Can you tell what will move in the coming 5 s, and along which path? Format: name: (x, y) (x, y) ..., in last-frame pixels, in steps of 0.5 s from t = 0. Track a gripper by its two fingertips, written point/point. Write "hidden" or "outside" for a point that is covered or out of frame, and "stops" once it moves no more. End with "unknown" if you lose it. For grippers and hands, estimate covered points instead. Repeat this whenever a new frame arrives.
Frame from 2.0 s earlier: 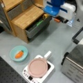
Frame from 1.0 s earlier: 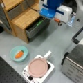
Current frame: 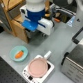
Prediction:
gripper: (33, 30)/(43, 35) (27, 34)/(37, 41) (20, 39)/(29, 46) (18, 42)/(26, 49) (16, 45)/(24, 52) (13, 47)/(21, 53) (12, 48)/(20, 54) (13, 49)/(21, 55) (14, 49)/(22, 55) (15, 48)/(23, 54) (15, 48)/(23, 54)

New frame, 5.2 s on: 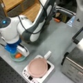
orange toy carrot: (19, 55) (20, 55) (21, 57) (21, 57) (20, 57) (19, 57) (17, 57) (15, 58) (15, 57) (16, 56) (19, 56)
teal bowl: (19, 54) (19, 54) (20, 54) (20, 54) (19, 54) (19, 54) (18, 54) (18, 55) (17, 55) stops
gripper: (16, 49)/(23, 54) (16, 52)/(24, 57) (16, 52)/(24, 58) (16, 52)/(24, 58) (17, 52)/(24, 57) (19, 55)/(22, 57) (19, 55)/(22, 57) (16, 55)/(19, 58) (15, 55)/(19, 58) (17, 53)/(20, 56) (20, 54)/(23, 57)

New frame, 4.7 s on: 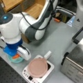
orange toy carrot: (17, 56) (19, 57) (22, 58) (26, 61) (30, 63) (33, 64) (36, 65) (37, 65) (38, 66) (38, 66) (38, 67)
gripper: (18, 54)/(21, 56) (21, 55)/(24, 58) (23, 55)/(26, 58) (27, 58)/(30, 61) (31, 61)/(35, 64) (34, 61)/(37, 64) (36, 62)/(40, 65) (37, 63)/(41, 66) (37, 63)/(41, 66) (37, 63)/(41, 66) (35, 62)/(43, 68)

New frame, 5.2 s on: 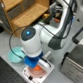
gripper: (34, 61)/(43, 68) (34, 61)/(43, 68) (33, 60)/(43, 67) (34, 59)/(43, 66) (33, 57)/(42, 64) (34, 49)/(43, 56) (38, 40)/(48, 46) (41, 33)/(51, 39) (43, 28)/(52, 33) (42, 25)/(51, 29) (40, 22)/(48, 26)

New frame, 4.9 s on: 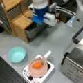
wide grey fabric drawer: (37, 25) (37, 25) (37, 25) (37, 25) (37, 25) (37, 25) (37, 25) (37, 25) (38, 26) (38, 26) (39, 27)
gripper: (40, 22)/(49, 27) (40, 19)/(48, 22) (40, 19)/(48, 23) (40, 20)/(48, 24) (40, 22)/(48, 26) (40, 24)/(48, 28) (40, 24)/(48, 28) (41, 25)/(49, 29) (42, 25)/(50, 30) (42, 25)/(51, 30) (44, 26)/(52, 30)

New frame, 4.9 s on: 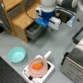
wide grey fabric drawer: (39, 27) (40, 27) (41, 28) (42, 29) (43, 29) stops
gripper: (44, 26)/(52, 30) (45, 26)/(53, 31) (46, 27)/(55, 32) (47, 28)/(56, 33) (48, 29)/(57, 34) (48, 29)/(57, 34) (47, 28)/(55, 33) (44, 26)/(53, 31) (42, 26)/(51, 31) (41, 27)/(50, 32) (40, 27)/(49, 33)

